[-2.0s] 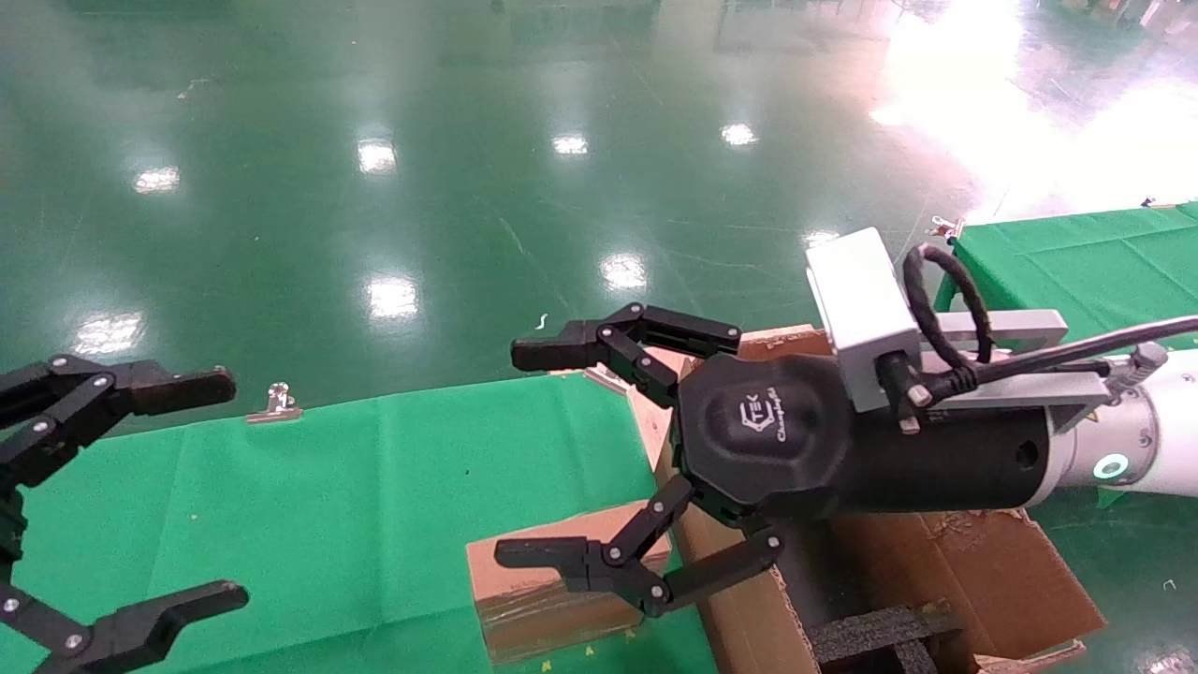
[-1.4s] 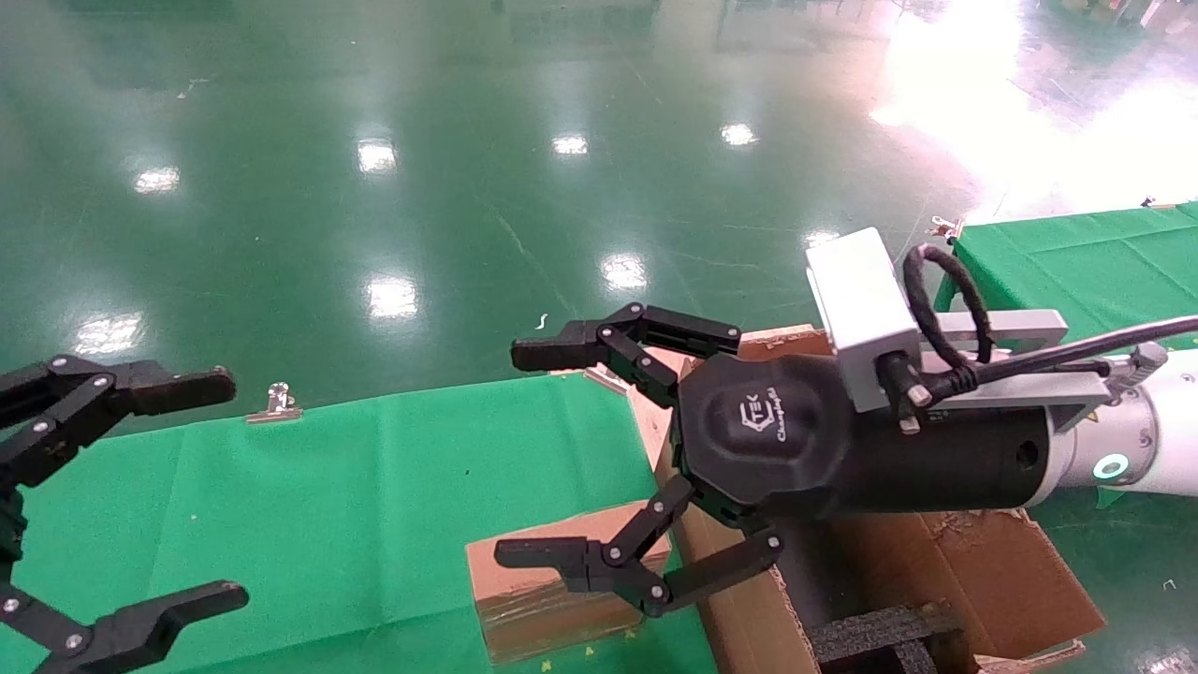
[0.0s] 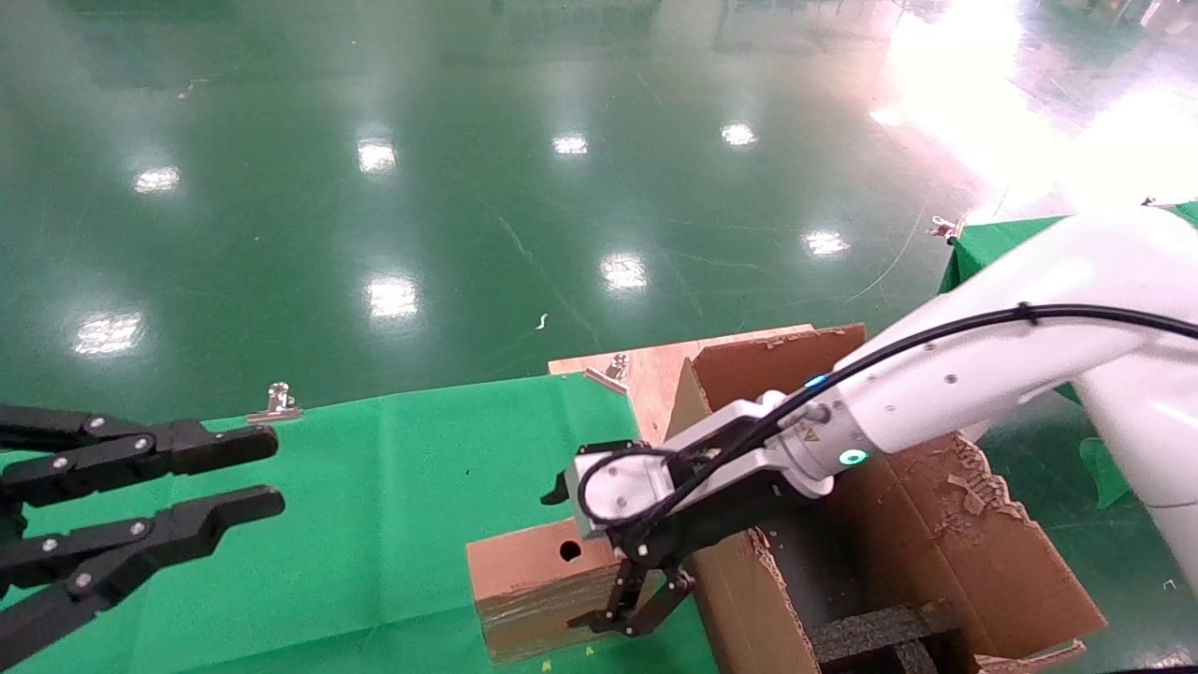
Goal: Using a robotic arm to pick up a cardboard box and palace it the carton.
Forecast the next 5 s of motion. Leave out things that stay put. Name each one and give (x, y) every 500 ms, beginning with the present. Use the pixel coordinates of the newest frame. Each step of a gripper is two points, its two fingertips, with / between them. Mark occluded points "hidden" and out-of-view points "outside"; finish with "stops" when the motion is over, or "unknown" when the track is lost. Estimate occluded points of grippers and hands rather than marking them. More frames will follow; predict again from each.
small cardboard box with hole: (569, 582) (569, 582) (569, 582) (569, 588) (582, 470) (595, 351) (721, 345) (877, 366) (918, 383) (944, 416) (960, 442)
robot's left gripper: (129, 550)/(126, 481) (134, 524)/(133, 502) (132, 538)/(130, 490) (115, 583)/(112, 458) (87, 625)/(86, 436) (77, 636)/(78, 431) stops
robot's right gripper: (581, 616)/(557, 519) (601, 607)/(568, 521) (597, 605)/(566, 526) (587, 595)/(567, 542) (576, 545)/(568, 520) (606, 376)/(600, 356) (696, 314)/(692, 294) (883, 354)/(883, 337) (959, 392)/(961, 377) (964, 403)/(971, 393) (970, 411)/(980, 406)

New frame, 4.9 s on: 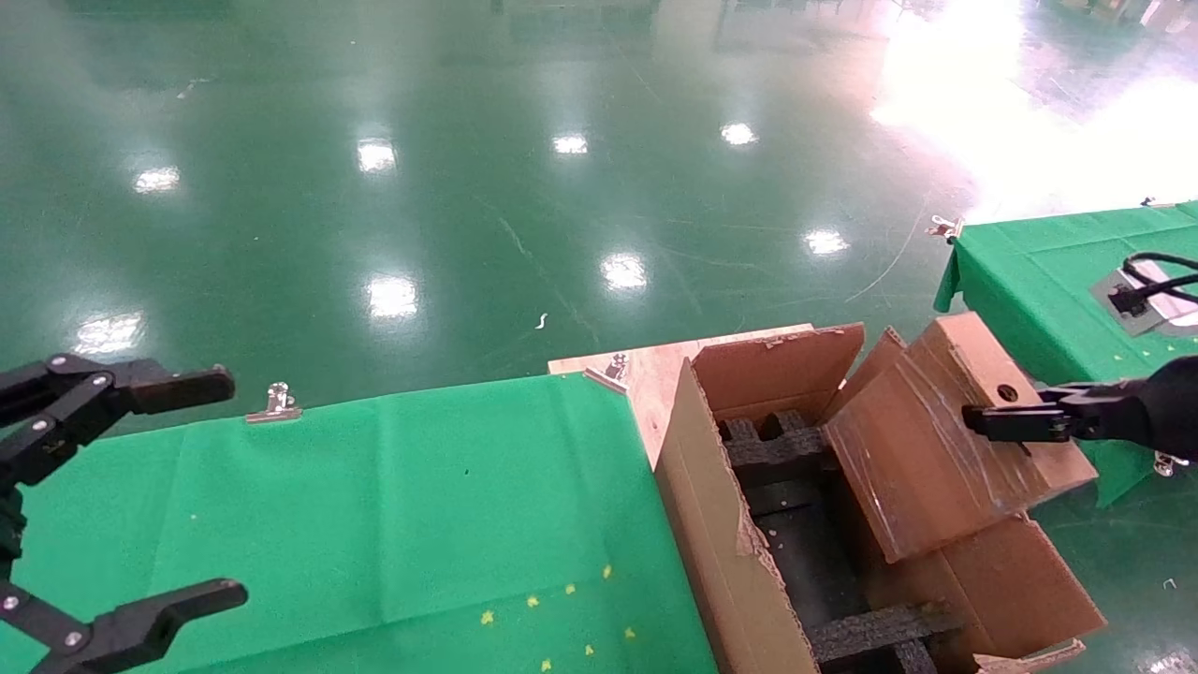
small cardboard box with hole: (958, 438) (967, 459) (962, 478) (936, 490) (912, 504) (898, 513) (888, 523) (885, 525) (887, 527) (881, 533) (865, 541)
robot's right gripper: (970, 410)/(979, 406) (975, 430)/(985, 426) (970, 454)/(980, 450) (938, 463)/(948, 459) (912, 478)/(922, 475) (891, 493)/(900, 491) (877, 512)/(885, 509) (873, 517)/(882, 513) (873, 511)/(892, 504) (869, 469)/(907, 457) (800, 347)/(851, 331)

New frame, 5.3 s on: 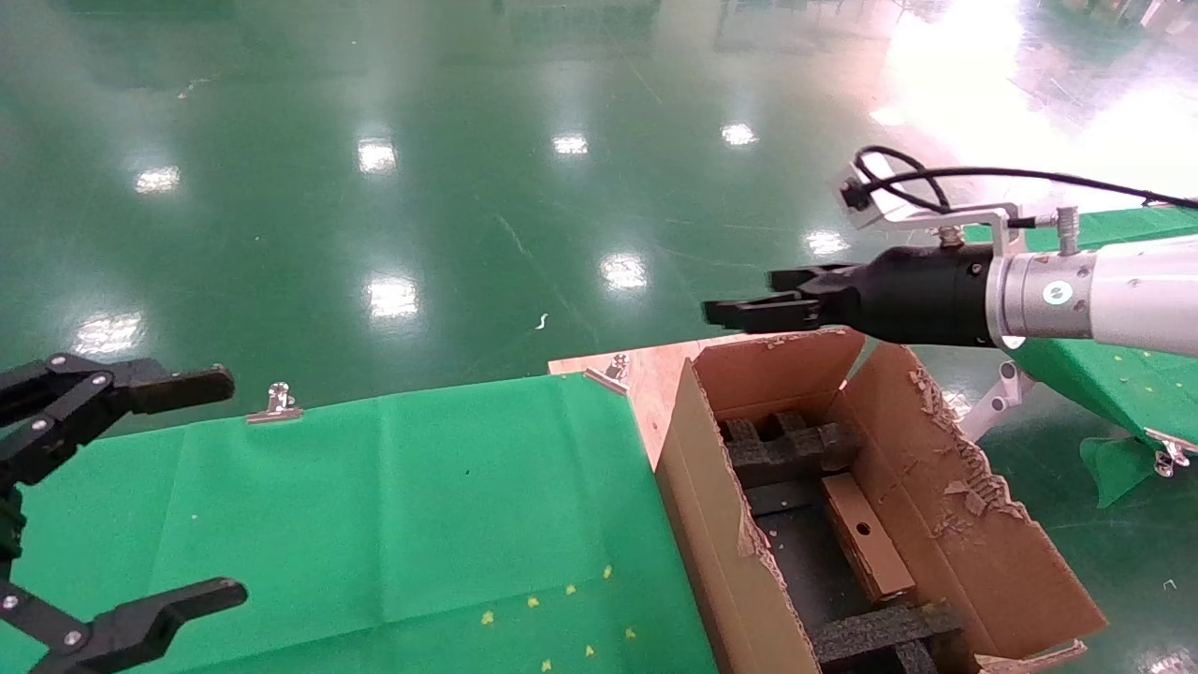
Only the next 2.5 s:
robot's right gripper: (731, 310)/(781, 290) (697, 310)/(745, 286) (627, 339)/(670, 300) (561, 381)/(597, 317) (519, 442)/(545, 338) (514, 522)/(524, 368)

